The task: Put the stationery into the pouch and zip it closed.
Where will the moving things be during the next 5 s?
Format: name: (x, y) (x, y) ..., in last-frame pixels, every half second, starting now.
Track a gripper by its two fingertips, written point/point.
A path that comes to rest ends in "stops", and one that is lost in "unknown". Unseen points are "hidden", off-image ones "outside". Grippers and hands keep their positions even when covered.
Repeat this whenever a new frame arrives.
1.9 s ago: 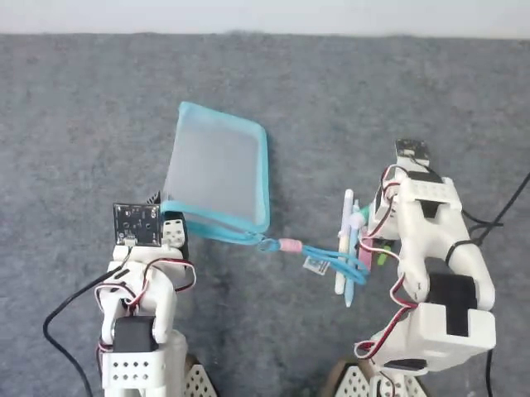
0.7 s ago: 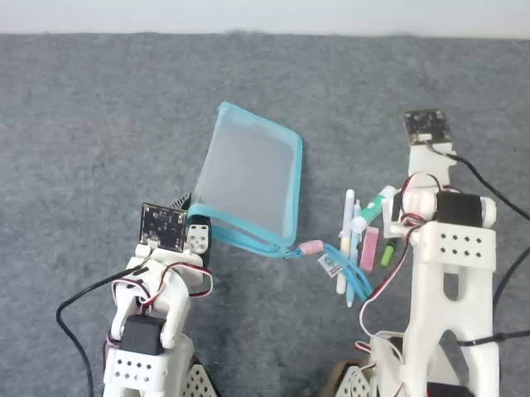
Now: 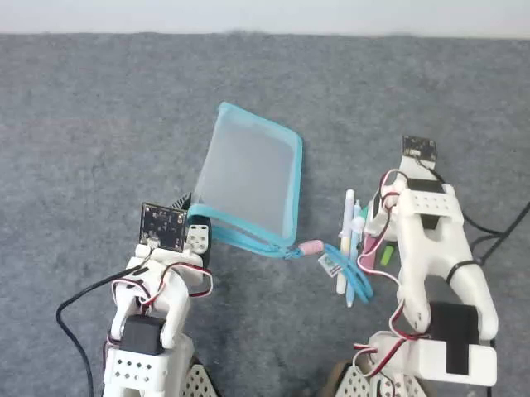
blue mesh zipper pouch: (249, 180) (249, 180) (249, 180) (249, 180) (249, 180) (249, 180) (225, 172) (221, 170) (230, 169) (241, 168) (247, 168)
green and black marker: (401, 218) (401, 218) (402, 217) (401, 213) (387, 192) (309, 221) (277, 255) (265, 248) (262, 216) (261, 179) (259, 156)
left gripper: (195, 194)/(200, 198) (195, 194)/(200, 198) (195, 194)/(200, 198) (195, 194)/(200, 198) (195, 194)/(200, 198) (195, 193)/(200, 198) (170, 187)/(176, 192) (168, 186)/(174, 191) (186, 190)/(192, 195) (208, 195)/(213, 200) (218, 197)/(223, 202)
right gripper: (388, 210)/(407, 213) (392, 217)/(407, 221) (395, 222)/(406, 224) (395, 218)/(404, 221) (384, 204)/(394, 204) (315, 235)/(323, 229) (288, 266)/(293, 258) (276, 261)/(282, 253) (267, 226)/(275, 219) (260, 187)/(270, 181) (272, 173)/(284, 169)

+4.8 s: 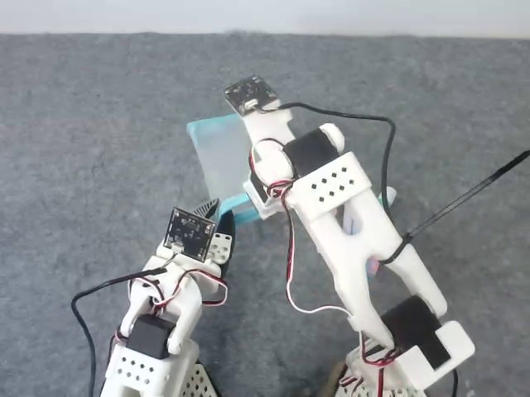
pink eraser: (376, 254) (376, 254) (376, 254) (378, 254) (383, 254) (386, 254) hidden hidden (272, 243) hidden hidden
left gripper: (221, 198)/(226, 203) (212, 196)/(218, 201) (204, 194)/(210, 199) (200, 194)/(206, 198) (200, 194)/(206, 198) (200, 194)/(206, 198) (200, 194)/(206, 198) (201, 194)/(207, 198) (207, 195)/(212, 200) (218, 197)/(223, 202) (223, 198)/(228, 203)
right gripper: (255, 163)/(267, 158) (297, 189)/(311, 185) (339, 215)/(356, 212) (362, 228)/(378, 227) (372, 234)/(387, 234) (381, 232)/(394, 233) (351, 213)/(363, 210) (286, 222)/(296, 214) (261, 223)/(271, 215) (266, 184)/(278, 177) (280, 168)/(294, 162)

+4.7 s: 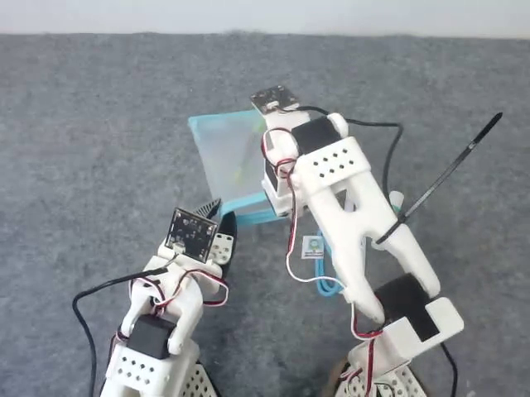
blue mesh zipper pouch: (248, 167) (256, 170) (264, 173) (249, 174) (248, 173) (248, 173) (248, 173) (248, 173) (253, 173) (258, 173) (261, 172)
green and black marker: (249, 152) (256, 154) (262, 155) (253, 146) stops
left gripper: (223, 198)/(228, 203) (223, 198)/(228, 203) (223, 198)/(228, 203) (188, 189)/(194, 194) (190, 188)/(195, 193) (190, 188)/(195, 193) (190, 188)/(195, 193) (190, 188)/(195, 193) (197, 189)/(203, 194) (206, 191)/(212, 196) (218, 196)/(223, 201)
right gripper: (268, 168)/(282, 162) (287, 168)/(302, 163) (306, 169)/(322, 163) (348, 188)/(365, 185) (354, 213)/(373, 212) (373, 218)/(393, 218) (375, 219)/(392, 219) (377, 220)/(392, 221) (335, 220)/(348, 218) (282, 219)/(294, 213) (265, 195)/(277, 188)

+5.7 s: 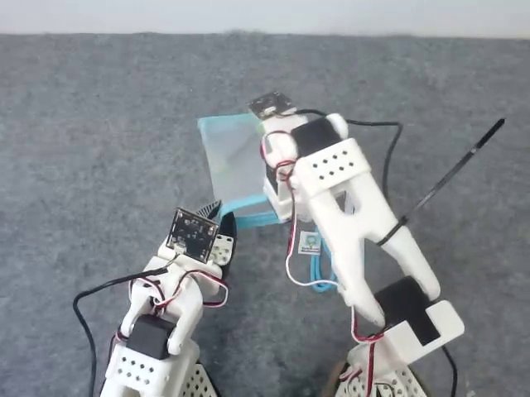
light blue pen: (362, 251) (362, 251) (362, 251) (362, 251) (362, 251) (378, 231) (389, 217) (387, 220) stops
right gripper: (268, 167)/(282, 161) (260, 170)/(279, 161) (291, 194)/(309, 189) (323, 219)/(339, 216) (354, 244)/(369, 243) (372, 229)/(385, 230) (384, 217)/(397, 219) (379, 220)/(396, 222) (379, 229)/(393, 231) stops

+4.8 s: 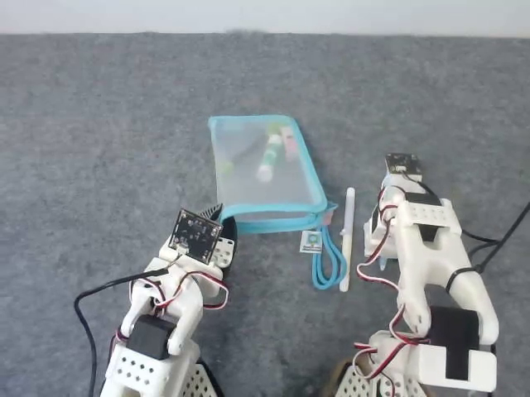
light blue pen: (385, 220) (385, 220) (386, 216) (383, 221) (372, 228) (382, 220) (393, 211) (373, 194) (299, 237) (305, 247) (308, 261)
right gripper: (380, 229)/(392, 231) (381, 226)/(391, 228) (382, 209)/(392, 209) (375, 210)/(387, 208) (367, 214)/(385, 214) (378, 211)/(392, 212) (389, 208)/(398, 209) (369, 205)/(379, 203) (296, 241)/(304, 234) (298, 247)/(306, 240) (299, 260)/(306, 252)

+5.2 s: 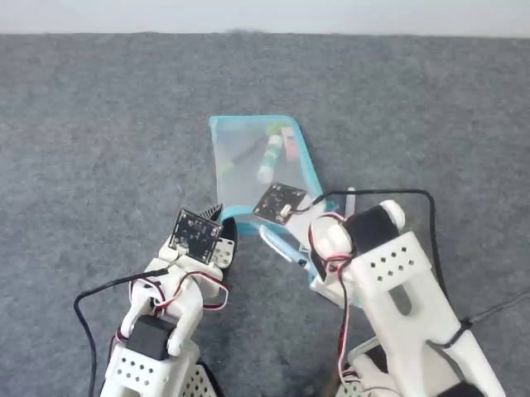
green and white glue stick: (270, 159) (270, 159) (268, 158) (263, 157) (258, 156) stops
light blue pen: (310, 266) (307, 234) (301, 214) (293, 210) (284, 207) (285, 207) (286, 208) (281, 210) hidden hidden (266, 211)
right gripper: (300, 265)/(306, 256) (298, 232)/(305, 224) (292, 210)/(301, 203) (281, 206)/(292, 197) (271, 203)/(284, 192) (276, 207)/(293, 195) (295, 214)/(310, 204) (304, 206)/(319, 199) (268, 223)/(283, 212) (262, 224)/(275, 214) (265, 221)/(276, 213)

